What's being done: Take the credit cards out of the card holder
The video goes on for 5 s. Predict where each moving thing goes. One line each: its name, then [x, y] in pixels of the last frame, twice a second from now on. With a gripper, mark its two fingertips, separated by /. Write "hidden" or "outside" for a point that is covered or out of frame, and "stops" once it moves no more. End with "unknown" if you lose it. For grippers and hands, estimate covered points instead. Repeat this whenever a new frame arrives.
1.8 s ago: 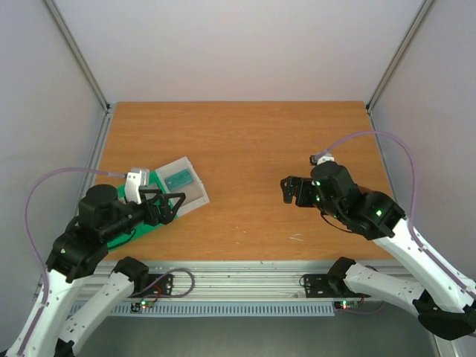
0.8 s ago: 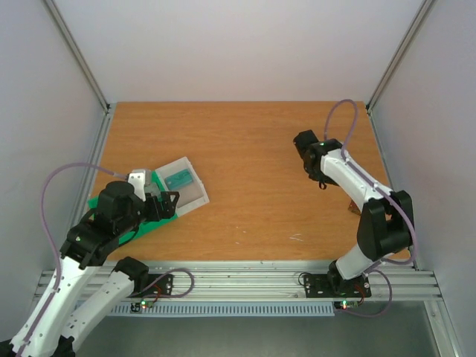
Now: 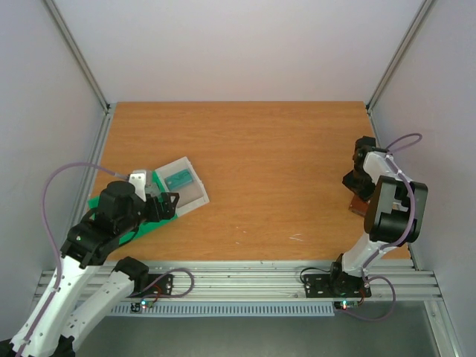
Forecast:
brown leather card holder: [363, 202] [358, 200] [337, 192] [300, 188] [271, 199] [259, 211] [259, 211] [260, 211] [260, 212] [262, 212] [264, 214]
robot's right gripper: [351, 188]/[366, 195] [344, 190]/[359, 198] [321, 184]/[336, 188] [279, 184]/[294, 184] [247, 203]/[261, 197] [250, 216]/[260, 210] [257, 210]/[264, 205] [257, 207]/[263, 203] [260, 209]/[265, 205] [262, 209]/[265, 207] [265, 208]/[265, 208]

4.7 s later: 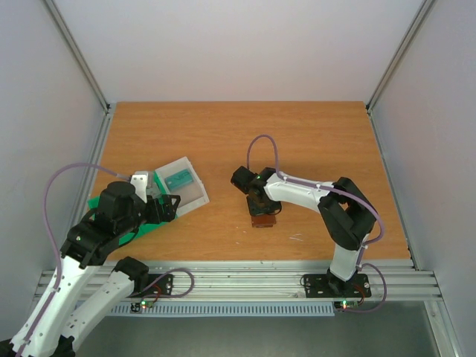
brown leather card holder: [263, 213] [258, 213] [242, 211] [229, 211] [224, 215] [222, 218] [227, 224] [232, 230] [223, 231] [218, 234] [225, 232]
robot's left gripper: [154, 196]/[181, 198] [159, 197]/[185, 200] [185, 206]/[203, 204] [203, 202]/[216, 195] [213, 203]/[220, 199] [215, 205]/[216, 204] [213, 212]/[219, 210] [203, 218]/[216, 213] [199, 219]/[212, 215] [196, 224]/[209, 220] [199, 226]/[212, 222]
robot's right gripper: [264, 207]/[264, 207] [261, 208]/[261, 208] [247, 207]/[247, 207] [232, 206]/[232, 206] [226, 206]/[226, 206] [230, 209]/[230, 209] [239, 217]/[239, 217] [244, 220]/[244, 220] [227, 220]/[227, 220] [238, 220]/[238, 220] [261, 225]/[261, 225]

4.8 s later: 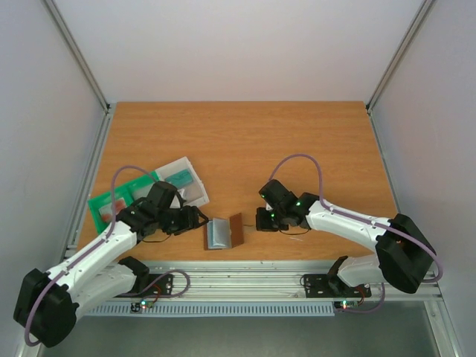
brown leather card holder: [223, 232] [230, 232] [230, 232] [230, 232] [232, 233] [233, 234] [235, 234] [238, 233] stops
teal VIP credit card: hidden hidden hidden [219, 234] [222, 233] [226, 233] [227, 232] [229, 233] stops
robot's left gripper: [196, 224]/[208, 221] [205, 226]/[213, 222] [212, 221]/[221, 217] [223, 223]/[232, 218] [245, 222]/[250, 220] [245, 224]/[249, 222] [227, 212]/[234, 210] [211, 234]/[215, 234] [212, 236]/[215, 235] [217, 230]/[219, 230] [217, 229]/[219, 229]
robot's right gripper: [256, 223]/[256, 223] [263, 224]/[263, 224] [262, 224]/[262, 224] [263, 224]/[263, 224] [261, 224]/[268, 222] [245, 229]/[250, 227] [241, 238]/[245, 236] [244, 234]/[248, 232] [238, 234]/[242, 231] stops

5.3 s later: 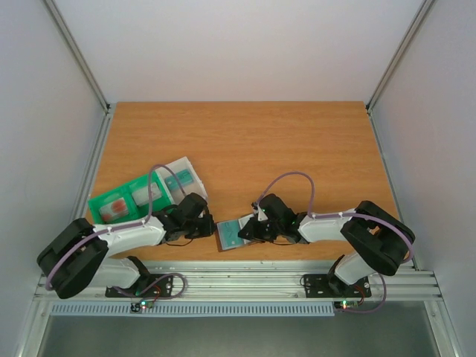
teal VIP credit card: [231, 234] [232, 234] [233, 234] [233, 233] [232, 233] [232, 232] [234, 232] [237, 231] [239, 231] stops
robot's left gripper: [215, 228]/[216, 228] [221, 228]/[224, 228] [221, 229]/[223, 229] [219, 228]/[224, 228] [217, 229]/[220, 229] [219, 228]/[222, 228] [221, 227]/[224, 227] [225, 225]/[227, 225] stops
robot's right gripper: [238, 234]/[240, 233] [238, 234]/[240, 234] [239, 234]/[241, 233] [241, 232]/[242, 232] [239, 232]/[242, 231] [237, 231]/[239, 231] [240, 231]/[241, 230] [244, 230]/[245, 230] [246, 230]/[247, 230] stops

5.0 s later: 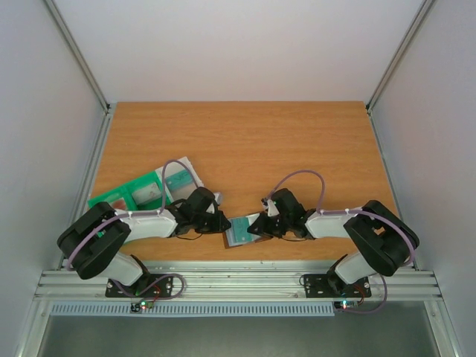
teal VIP credit card: [242, 230] [248, 228] [259, 223] [264, 217] [274, 222] [265, 217] [257, 211] [248, 208] [243, 214] [238, 234] [237, 241]
robot's left gripper: [228, 226]/[230, 226] [230, 226]/[232, 226] [233, 225]/[237, 225] [233, 222]/[240, 221] [230, 225]/[238, 224] [231, 217]/[240, 216] [231, 214]/[239, 212] [236, 212]/[241, 210] [237, 213]/[237, 213] [231, 233]/[231, 233] [230, 239]/[230, 239]
robot's right gripper: [248, 228]/[249, 228] [253, 225]/[253, 225] [264, 220]/[264, 220] [268, 214]/[268, 214] [276, 219]/[276, 219] [273, 216]/[273, 216] [262, 208]/[262, 208] [254, 209]/[254, 209] [253, 214]/[255, 213] [255, 214]/[260, 205] [243, 228]/[245, 221]

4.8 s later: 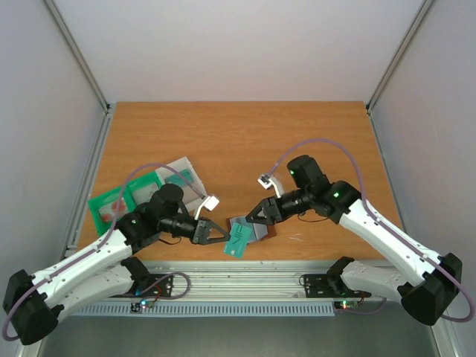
teal VIP credit card: [237, 240] [237, 241] [232, 221] [226, 201] [218, 186] [211, 184] [196, 179] [184, 177] [180, 179] stops
robot's left gripper: [230, 238]/[230, 238] [230, 240]/[230, 240] [211, 209]/[223, 212] [198, 208]/[209, 205] [207, 203]/[212, 200] [206, 197]/[206, 197] [192, 192]/[192, 192] [178, 187]/[178, 187] [175, 185]/[175, 185] [176, 183]/[176, 183] [177, 179]/[177, 179]
robot's right gripper: [247, 222]/[250, 214] [240, 230]/[241, 227] [240, 219]/[240, 219] [234, 190]/[234, 190] [227, 179]/[227, 179] [224, 180]/[225, 180] [225, 187]/[233, 186] [229, 198]/[237, 194] [233, 207]/[242, 201] [240, 210]/[251, 200] [246, 211]/[260, 200]

